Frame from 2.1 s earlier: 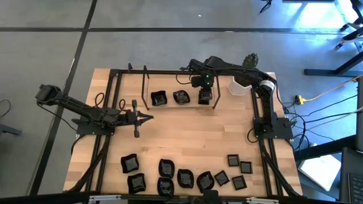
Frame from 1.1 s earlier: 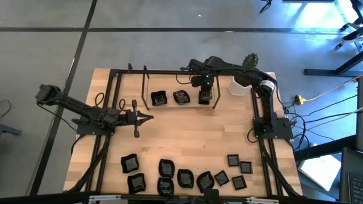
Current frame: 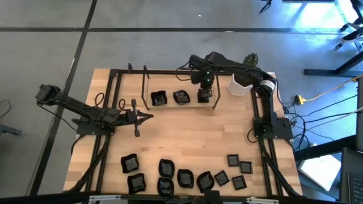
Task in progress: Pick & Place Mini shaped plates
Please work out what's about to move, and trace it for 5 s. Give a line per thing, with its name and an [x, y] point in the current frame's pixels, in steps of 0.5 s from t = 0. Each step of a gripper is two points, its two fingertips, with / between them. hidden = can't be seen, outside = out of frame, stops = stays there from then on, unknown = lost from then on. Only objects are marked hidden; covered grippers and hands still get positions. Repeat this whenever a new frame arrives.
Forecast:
robot's right gripper: [204, 89]/[204, 89] [204, 91]/[204, 91] [205, 91]/[205, 89] [203, 91]/[203, 86] [195, 89]/[194, 85] [220, 113]/[220, 113] [211, 131]/[211, 131] [213, 132]/[213, 131] [212, 122]/[212, 122] [221, 116]/[221, 116] [223, 123]/[223, 123]

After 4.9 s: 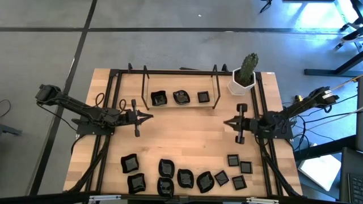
robot's left gripper: [153, 116]/[153, 116] [153, 116]/[153, 116] [153, 116]/[153, 116] [153, 116]/[153, 116] [154, 122]/[154, 123] [143, 158]/[143, 159] [131, 166]/[130, 170] [125, 165]/[125, 172] [128, 168]/[127, 175] stops

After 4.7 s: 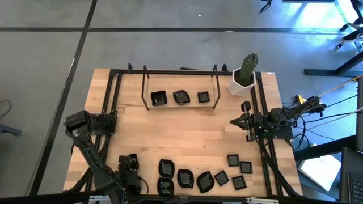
black wavy square plate: [130, 163] [130, 163] [130, 163] [130, 163] [130, 162] [131, 159] [134, 155] [135, 154] [136, 151] [140, 146] [144, 140]
robot's left gripper: [129, 170]/[128, 177] [129, 169]/[127, 175] [126, 168]/[126, 174] [126, 169]/[125, 175] [125, 166]/[124, 171] [130, 163]/[128, 168] [134, 158]/[134, 164] [140, 160]/[141, 165] [137, 157]/[137, 162] [137, 159]/[137, 160] [139, 148]/[139, 148]

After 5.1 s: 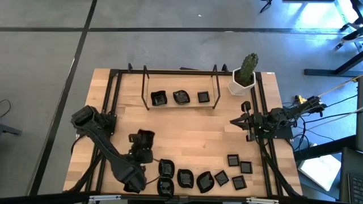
black wavy square plate: [145, 139] [150, 134] [155, 125] [158, 112] [161, 100] [162, 96] [160, 98] stops
robot's left gripper: [144, 145]/[144, 145] [151, 128]/[151, 128] [149, 133]/[149, 133] [151, 118]/[151, 118] [166, 102]/[166, 102] [163, 102]/[163, 102] [161, 102]/[161, 102] [160, 103]/[160, 103] [160, 104]/[160, 104] [159, 102]/[159, 104] [159, 94]/[161, 99]

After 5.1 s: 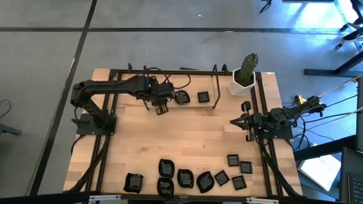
black leaf-shaped plate: [205, 182] [205, 182] [205, 182] [205, 182] [205, 182] [205, 182] [205, 182] [205, 182] [205, 182] [203, 180] [200, 171]
robot's left gripper: [160, 94]/[162, 99] [155, 99]/[155, 100] [153, 114]/[153, 114] stops
robot's right gripper: [230, 123]/[229, 122] [229, 124]/[229, 123] [229, 122]/[229, 121] [229, 123]/[229, 122] [221, 136]/[221, 135] [211, 178]/[211, 178] [212, 198]/[209, 191] [213, 197]/[209, 189] [213, 192]/[209, 185] [208, 187]/[205, 180] [204, 177]/[202, 172]

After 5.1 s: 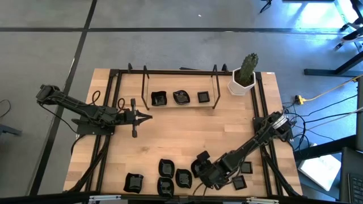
black leaf-shaped plate: [199, 168] [200, 158] [198, 141] [188, 112] [183, 95] stops
robot's right gripper: [204, 175]/[202, 172] [203, 167]/[203, 167] [199, 146]/[199, 146] [181, 113]/[181, 113] [184, 92]/[184, 92] [181, 97]/[181, 97] [180, 98]/[180, 98] [179, 98]/[181, 95] [178, 101]/[179, 97] [193, 121]/[193, 116] [222, 141]/[222, 141]

